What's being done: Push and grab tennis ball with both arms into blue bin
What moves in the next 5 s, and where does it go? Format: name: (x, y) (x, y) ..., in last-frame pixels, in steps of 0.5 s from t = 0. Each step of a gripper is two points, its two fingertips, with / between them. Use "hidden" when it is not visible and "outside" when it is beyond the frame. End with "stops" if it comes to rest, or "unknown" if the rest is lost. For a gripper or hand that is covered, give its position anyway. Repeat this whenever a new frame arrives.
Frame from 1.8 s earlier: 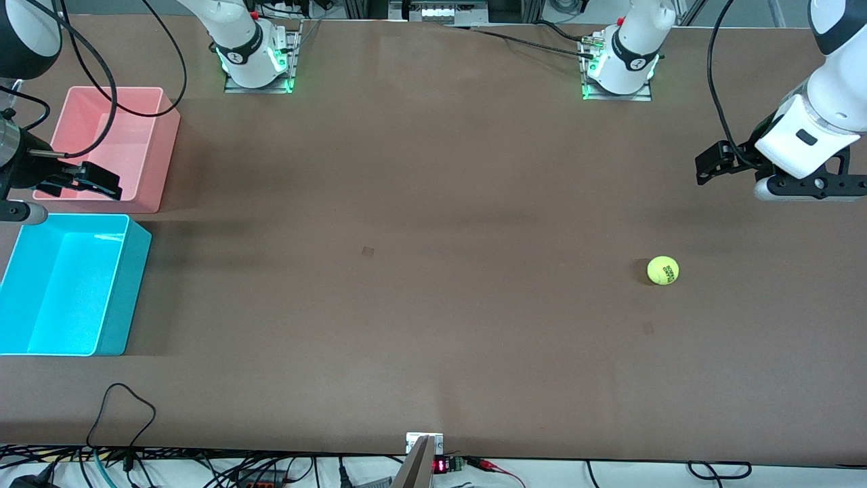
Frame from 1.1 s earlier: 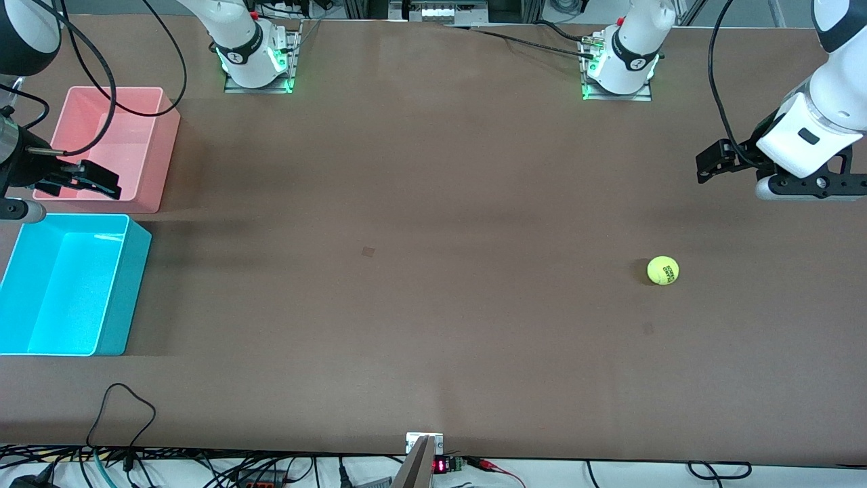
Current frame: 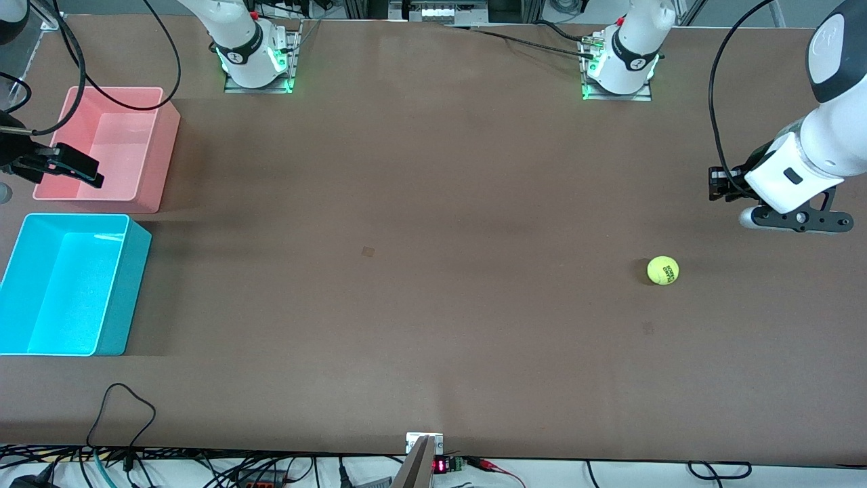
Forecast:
yellow tennis ball: (662, 270) (662, 270) (662, 270) (662, 270) (662, 270) (662, 270) (648, 269) (597, 269) (534, 264) (469, 259) (429, 252)
robot's left gripper: (712, 194)/(727, 195) (715, 177)/(716, 177) (723, 186)/(723, 186) (745, 234)/(745, 234) (717, 264)/(717, 265) (700, 268)/(700, 268) (687, 268)/(687, 268) (622, 270)/(622, 270) (624, 264)/(624, 265) (679, 247)/(679, 247) (737, 210)/(741, 217)
robot's right gripper: (44, 179)/(99, 183) (46, 182)/(101, 187) (48, 183)/(102, 187) (51, 185)/(105, 189) (51, 186)/(105, 190) (51, 186)/(105, 190) (51, 186)/(105, 190) (51, 186)/(105, 190) (51, 186)/(105, 190) (58, 188)/(112, 191) (74, 191)/(128, 193)

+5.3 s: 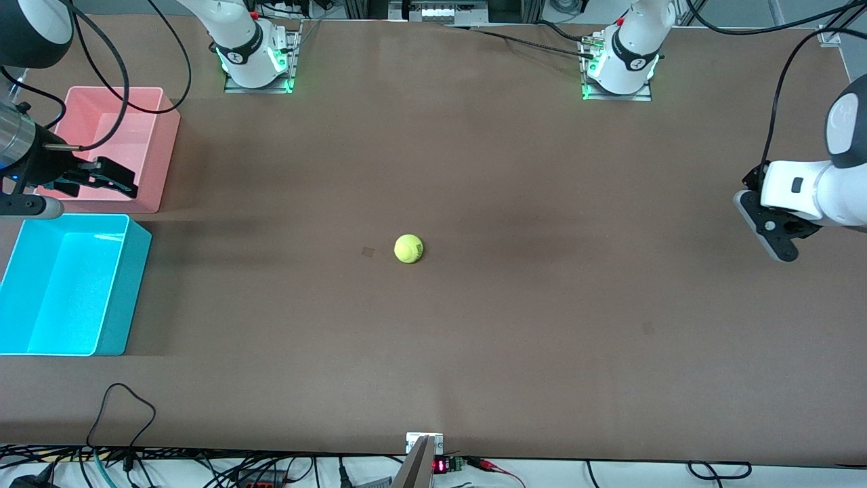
yellow tennis ball: (408, 248) (392, 239) stops
robot's left gripper: (745, 192)/(759, 211) (748, 168)/(794, 198) (743, 184)/(796, 192) (730, 188)/(784, 192) (732, 184)/(785, 186) (729, 182)/(782, 183) stops
robot's right gripper: (80, 192)/(133, 193) (133, 191)/(182, 188) (219, 208)/(261, 204) (301, 192)/(339, 191) (345, 198)/(380, 197) (357, 214)/(392, 213) (363, 222)/(398, 219) (365, 228)/(400, 226) (368, 233)/(402, 230) (369, 237)/(403, 235) (371, 240)/(405, 237)

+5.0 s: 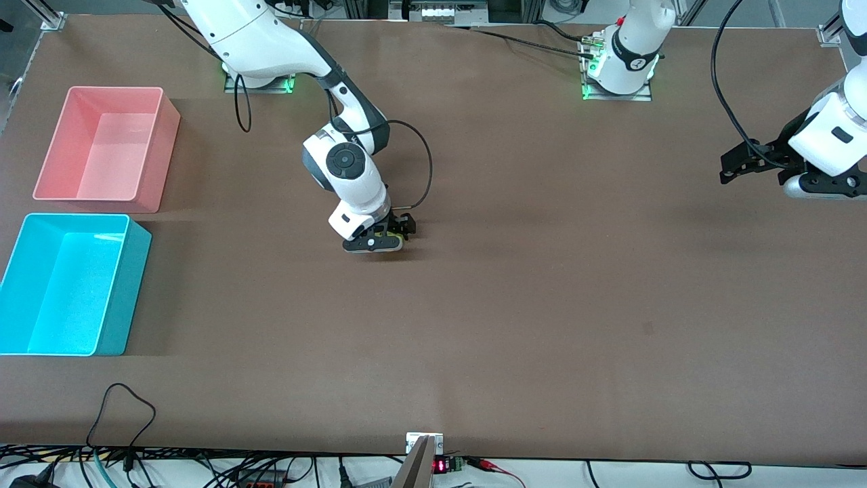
yellow tennis ball: (387, 237) (387, 237) (387, 237) (356, 249) (245, 251) (137, 241) (95, 234) (88, 233) (91, 235) stops
robot's left gripper: (724, 178)/(777, 180) (724, 178)/(777, 179) (724, 178)/(777, 179) (724, 178)/(777, 179) (717, 174)/(771, 177) (704, 170)/(758, 175) (705, 170)/(759, 174) (707, 167)/(762, 172) (718, 167)/(773, 171) (734, 160)/(790, 161) (731, 155)/(786, 157)
robot's right gripper: (371, 240)/(405, 237) (373, 241)/(404, 239) (377, 243)/(401, 241) (348, 254)/(373, 253) (228, 253)/(258, 252) (125, 245)/(154, 244) (74, 228)/(100, 226) (80, 235)/(105, 234) (86, 237)/(110, 236) (75, 240)/(110, 239) (31, 252)/(74, 248)

